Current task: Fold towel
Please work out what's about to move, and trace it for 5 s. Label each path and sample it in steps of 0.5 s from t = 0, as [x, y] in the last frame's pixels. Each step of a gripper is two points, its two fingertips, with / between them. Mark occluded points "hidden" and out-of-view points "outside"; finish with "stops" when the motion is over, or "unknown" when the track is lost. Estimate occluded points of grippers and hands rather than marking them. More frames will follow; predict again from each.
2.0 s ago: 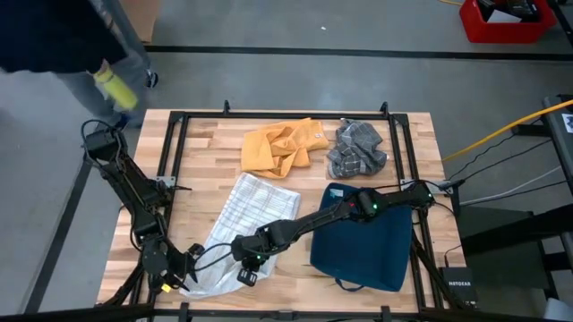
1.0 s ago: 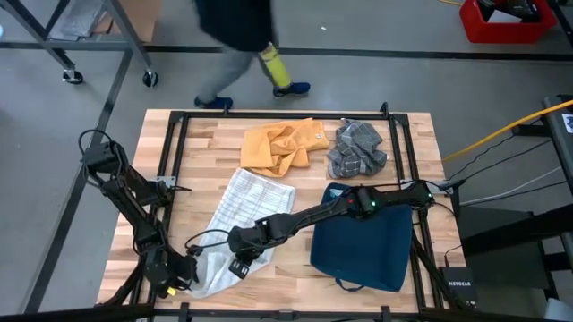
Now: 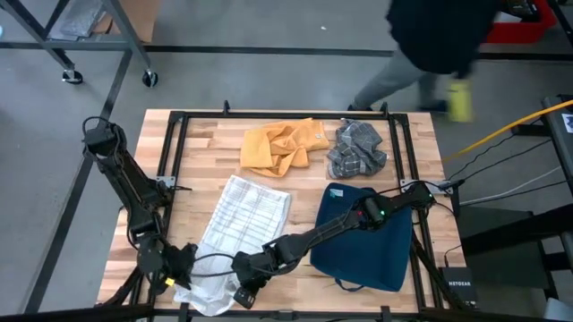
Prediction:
white checked towel: [235, 243] [235, 241] [241, 234] [247, 228] [250, 222] stops
robot's left gripper: [190, 289]/[190, 289] [204, 274]/[204, 274] [218, 254]/[218, 254] [230, 231]/[230, 231] [234, 216]/[234, 217] [230, 218]/[232, 224] [228, 206]/[229, 211] [220, 215]/[220, 220] [209, 231]/[209, 236] [208, 238]/[208, 243] [210, 242]/[211, 247]
robot's right gripper: [242, 294]/[242, 294] [242, 279]/[242, 279] [257, 266]/[257, 266] [273, 251]/[273, 251] [279, 239]/[279, 239] [283, 242]/[287, 241] [282, 242]/[287, 241] [282, 241]/[286, 239] [277, 245]/[282, 244] stops

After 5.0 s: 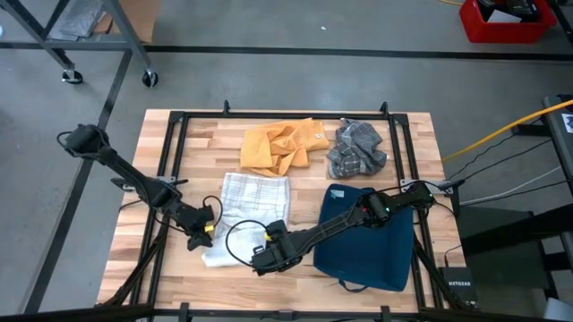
robot's left gripper: [210, 242]/[211, 247] [219, 244]/[219, 244] [224, 227]/[224, 227] [218, 209]/[218, 209] [220, 203]/[221, 206] [220, 195]/[221, 197] [211, 218]/[211, 218] [202, 235]/[200, 239] [213, 242]/[206, 251] [215, 243]/[208, 252] [221, 241]/[216, 250]
robot's right gripper: [276, 245]/[281, 243] [276, 241]/[281, 240] [282, 240]/[286, 239] [282, 235]/[287, 234] [279, 233]/[283, 230] [275, 239]/[278, 235] [272, 267]/[272, 262] [274, 266]/[274, 261] [277, 270]/[274, 256] [282, 264]/[278, 249] [276, 268]/[274, 254]

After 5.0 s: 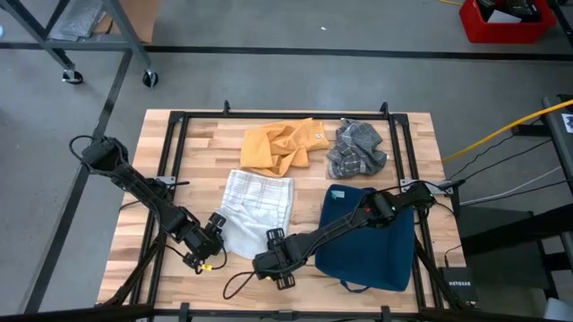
white checked towel: [254, 215] [258, 220] [243, 246] [236, 254] [241, 244] [240, 232] [239, 220] [237, 214] [233, 211] stops
robot's left gripper: [221, 241]/[216, 250] [215, 245]/[215, 245] [192, 270]/[192, 270] [195, 262]/[195, 262] [206, 232]/[206, 232] [209, 213]/[209, 213] [209, 203]/[210, 204] [204, 197]/[204, 198] [200, 187]/[200, 188] [199, 183]/[200, 187] [214, 201]/[216, 205]
robot's right gripper: [276, 268]/[274, 254] [277, 270]/[277, 269] [265, 295]/[265, 294] [268, 285]/[268, 284] [277, 250]/[277, 249] [274, 226]/[274, 225] [273, 215]/[275, 211] [280, 212]/[284, 202] [275, 209]/[278, 202] [263, 214]/[266, 208] [244, 219]/[247, 213]

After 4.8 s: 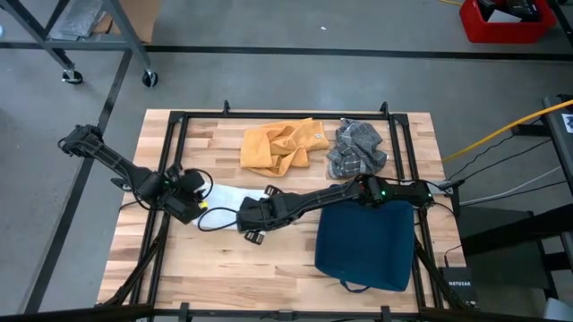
white checked towel: [233, 209] [233, 210] [233, 210] [233, 210] [232, 209] [228, 206] [227, 198] [226, 192] [217, 187] [210, 178] [215, 179]
robot's left gripper: [202, 184]/[206, 190] [214, 206]/[214, 207] [211, 209]/[211, 209] [209, 206]/[209, 206] [210, 213]/[210, 213] [205, 200]/[205, 200] [204, 169]/[204, 169] [225, 198]/[225, 198] [216, 206]/[216, 206] [210, 189]/[210, 189] [205, 188]/[205, 189]
robot's right gripper: [256, 216]/[259, 210] [247, 219]/[250, 213] [253, 220]/[256, 214] [245, 215]/[248, 209] [247, 215]/[250, 208] [250, 231]/[252, 224] [253, 248]/[255, 240] [254, 246]/[256, 238] stops

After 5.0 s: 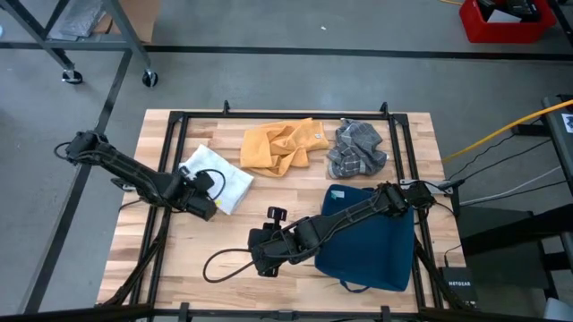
white checked towel: [215, 179] [215, 179] [216, 176] [220, 168] [221, 166] [220, 166] [220, 166] [219, 165] [215, 162] stops
robot's left gripper: [205, 188]/[205, 189] [192, 186]/[192, 186] [196, 174]/[196, 174] [206, 148]/[206, 148] [225, 162]/[225, 162] [217, 182]/[217, 183] [209, 174]/[209, 174] [227, 173]/[227, 173] [219, 178]/[219, 178] [240, 164]/[240, 164] [255, 156]/[257, 162]
robot's right gripper: [257, 243]/[259, 235] [257, 243]/[259, 235] [257, 244]/[259, 236] [257, 244]/[259, 236] [257, 241]/[258, 232] [269, 215]/[269, 208] [292, 183]/[293, 175] [299, 162]/[302, 155] [304, 148]/[305, 140] [308, 142]/[310, 134] [331, 159]/[333, 152]

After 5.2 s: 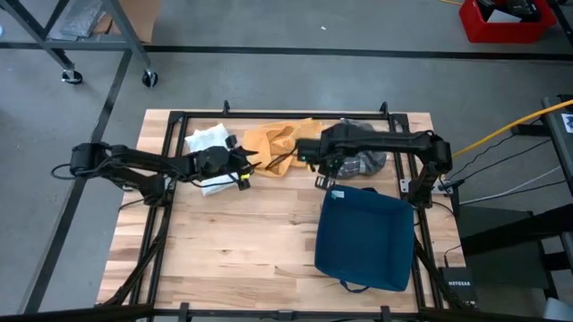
robot's left gripper: [259, 154]/[261, 162] [275, 156]/[274, 164] [273, 158]/[270, 165] [271, 156]/[267, 163] [264, 164]/[261, 168] [264, 162]/[264, 162] [262, 153]/[262, 153] [257, 156]/[257, 156] stops
robot's right gripper: [328, 170]/[330, 163] [317, 182]/[319, 175] [310, 183]/[312, 176] [305, 187]/[307, 180] [305, 187]/[307, 180] [308, 183]/[309, 177] [306, 166]/[307, 159] [302, 166]/[304, 160] [304, 161]/[306, 155] [302, 170]/[306, 157] [305, 171]/[305, 169]

